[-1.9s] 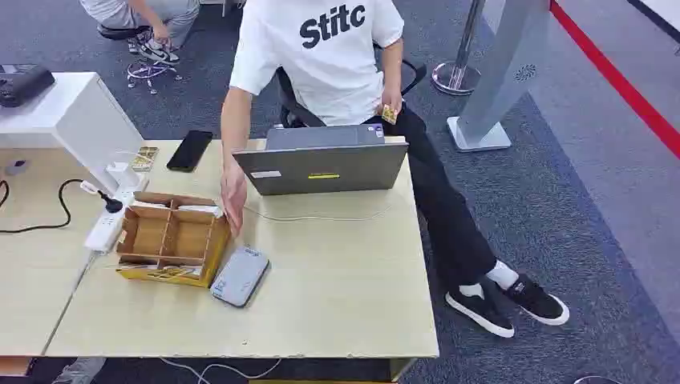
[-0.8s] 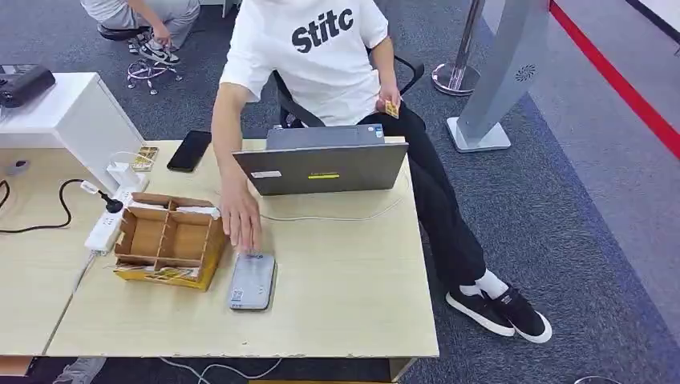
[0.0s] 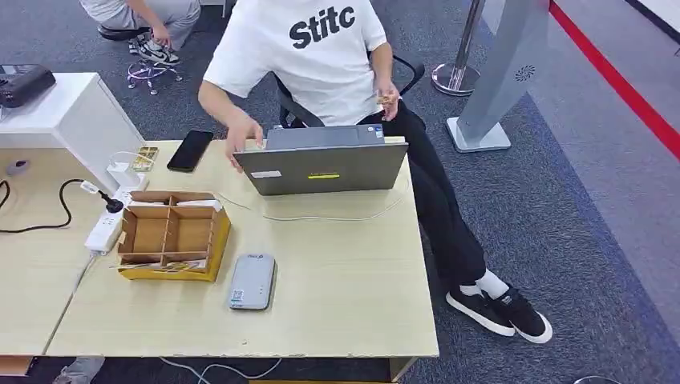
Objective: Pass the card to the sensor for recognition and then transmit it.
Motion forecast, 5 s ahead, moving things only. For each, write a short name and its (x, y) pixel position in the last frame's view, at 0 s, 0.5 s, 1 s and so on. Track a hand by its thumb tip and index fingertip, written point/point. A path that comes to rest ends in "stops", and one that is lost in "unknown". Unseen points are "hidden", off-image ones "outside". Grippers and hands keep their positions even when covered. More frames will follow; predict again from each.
yellow card: (384, 98) (370, 91) (356, 85) (344, 85) (270, 113) (188, 164) (147, 181) (137, 165) (151, 173) (209, 205) (240, 237)
gray laptop: (321, 161) (333, 162) (345, 162) (356, 162) stops
white charging cable: (280, 219) (285, 213) (289, 207) (292, 202) (292, 202) (292, 202) (292, 202) (292, 202) (292, 202) (293, 199) (288, 195)
human hand on the left: (261, 143)/(243, 167) (289, 122)/(280, 138) (316, 101)/(316, 110) (339, 86)/(346, 89) (263, 111)/(259, 119) (189, 158)/(178, 164) (153, 174)/(143, 179) (141, 159)/(137, 166) (264, 130)/(266, 138) (339, 116)/(347, 122) (341, 118)/(348, 123)
human hand on the right: (380, 97)/(385, 105) (370, 91)/(372, 100) (360, 86)/(359, 95) (350, 86)/(348, 93) (373, 111)/(379, 118) (392, 124)/(401, 131) (398, 126)/(407, 134) (398, 126)/(407, 134) (408, 139)/(418, 147) (420, 149)/(427, 159) (447, 164)/(441, 181)
left robot hand: outside outside outside outside (102, 247)/(4, 213) (126, 226)/(53, 168) (138, 197)/(99, 141) (130, 173)/(123, 147) (146, 182)/(145, 165) (203, 213)/(207, 196) (234, 242)/(239, 227)

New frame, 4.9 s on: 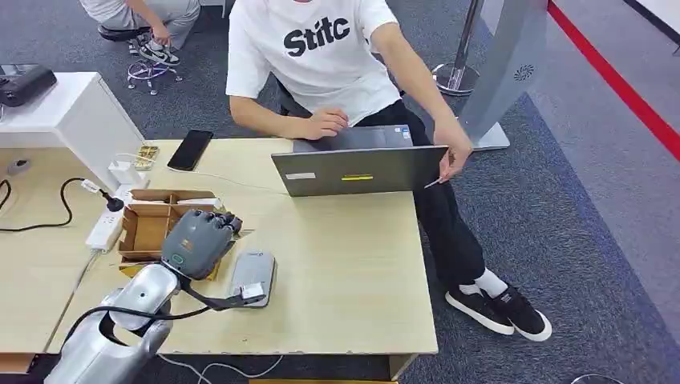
yellow card: (238, 233) (246, 254) (251, 270) (215, 211) hidden hidden (158, 174) (206, 170) (254, 165) (264, 164) (264, 164)
white charging cable: (287, 194) (293, 199) (288, 172) (267, 139) (234, 122) (199, 129) (177, 136) (174, 137) stops
black remote controller: (22, 84) (22, 84) (22, 84) (22, 84) (22, 84) (22, 84) (22, 84) (22, 84) (22, 84) (42, 72) (68, 58)
human hand on the left: (341, 118)/(347, 123) (342, 120)/(348, 125) (301, 73)/(297, 61) (227, 20)/(212, 9) (154, 10)/(139, 1) (143, 103)/(134, 100) (140, 151)/(134, 152) (127, 99)/(119, 96) (115, 47)/(104, 41) (110, 41)/(97, 43) (107, 46)/(92, 59)
human hand on the right: (446, 162)/(441, 180) (451, 168)/(442, 183) (331, 39)/(320, 41) (285, 1)/(271, 4) (336, 58)/(336, 71) (347, 45)/(347, 47) (339, 22)/(335, 14) (325, 15)/(321, 8) (312, 8)/(307, 3) (309, 19)/(300, 21) (308, 35)/(294, 45)
left robot hand: (233, 238)/(238, 223) (241, 258)/(245, 245) (250, 273)/(255, 259) (217, 214)/(220, 197) (170, 181)/(170, 164) (149, 180)/(148, 164) (146, 200)/(147, 177) (162, 239)/(166, 201) (178, 279)/(184, 224) (182, 285)/(187, 238) (183, 282)/(185, 250)

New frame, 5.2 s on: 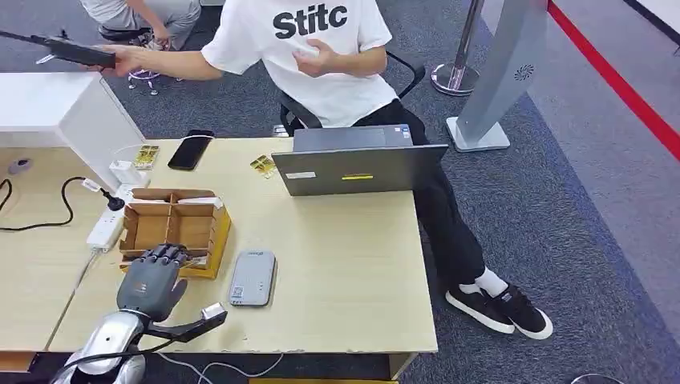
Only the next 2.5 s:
yellow card: (185, 262) hidden hidden (106, 197) (103, 197) (164, 176)
black remote controller: (78, 52) (198, 65) (318, 77) (360, 76) (362, 101) (365, 103)
human hand on the left: (106, 49)/(90, 66) (205, 67)/(199, 80) (304, 85)/(308, 94) (215, 115)/(204, 122) (122, 192)/(107, 190) (170, 161)/(164, 170)
human hand on the right: (308, 41)/(292, 54) (335, 61)/(323, 75) (362, 81)/(353, 96) (372, 70)/(363, 87) (376, 91)/(374, 108) (378, 91)/(379, 108)
left robot hand: (184, 281)/(185, 255) (158, 242)/(157, 221) (132, 202)/(129, 187) (117, 192)/(113, 176) (114, 195)/(108, 176) (115, 205)/(39, 144)

